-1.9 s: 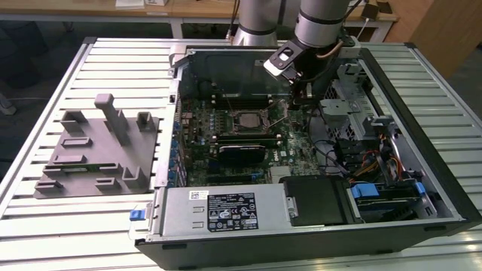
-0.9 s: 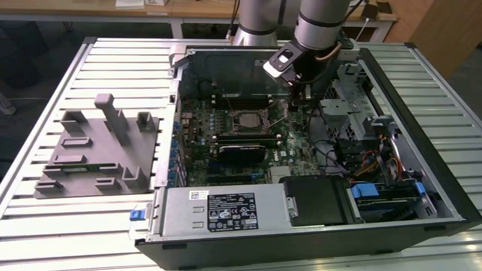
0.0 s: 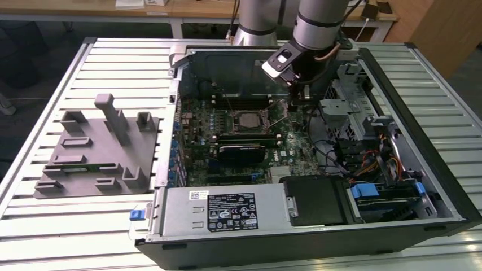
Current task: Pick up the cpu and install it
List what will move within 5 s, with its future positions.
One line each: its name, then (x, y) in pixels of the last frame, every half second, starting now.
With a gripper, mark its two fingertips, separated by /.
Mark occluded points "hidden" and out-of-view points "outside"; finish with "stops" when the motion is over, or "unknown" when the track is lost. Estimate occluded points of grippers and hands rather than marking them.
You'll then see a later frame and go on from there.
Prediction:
metal CPU socket lever: (279, 119) (275, 118) (270, 116) (266, 115) (264, 115) (262, 116) (261, 116) (261, 117) (258, 118) (256, 120) (254, 122)
gripper: (290, 113)/(290, 113) (283, 113)/(283, 113) (278, 113)/(278, 113) (272, 113)/(272, 113) (270, 113)/(270, 113) (267, 113)/(267, 113) (267, 113)/(267, 113) (263, 113)/(263, 113) (259, 114)/(259, 114) (256, 115)/(256, 115) (252, 116)/(252, 116)

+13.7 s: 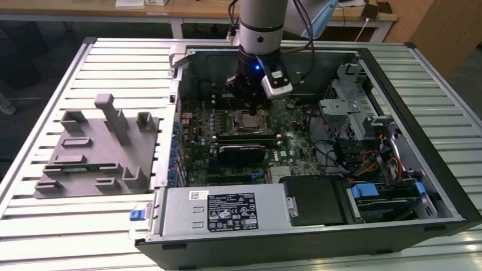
gripper: (252, 116)/(252, 116) (252, 115)/(252, 115) (252, 115)/(251, 115) (249, 116)/(249, 116) (246, 117)/(246, 117) (245, 119)/(244, 119) (242, 121)/(242, 121) (240, 123)/(240, 123) stops

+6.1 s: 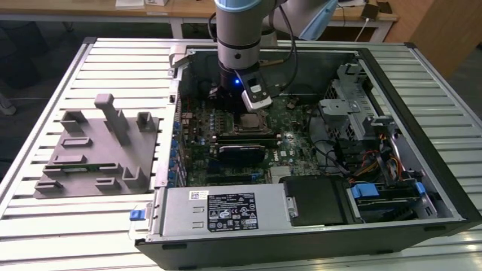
gripper: (237, 124)/(237, 124) (236, 124)/(236, 124) (236, 124)/(236, 124) (236, 124)/(236, 124) (236, 122)/(236, 122) (236, 120)/(236, 120) (237, 118)/(236, 118) (237, 118)/(236, 118) (241, 118)/(241, 118) (248, 118)/(248, 118) (253, 117)/(253, 117)

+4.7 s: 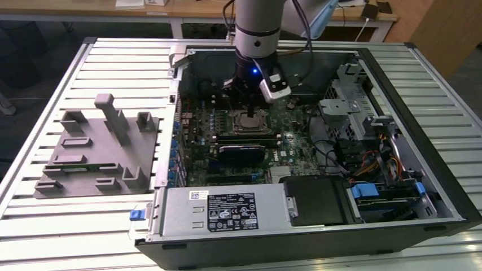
gripper: (251, 117)/(250, 117) (253, 117)/(253, 117) (253, 114)/(253, 114) (254, 111)/(253, 111) (254, 110)/(254, 110) (254, 110)/(254, 110) (254, 110)/(254, 110) (252, 110)/(252, 110) (248, 110)/(248, 110) (242, 111)/(242, 111) (236, 111)/(235, 111)

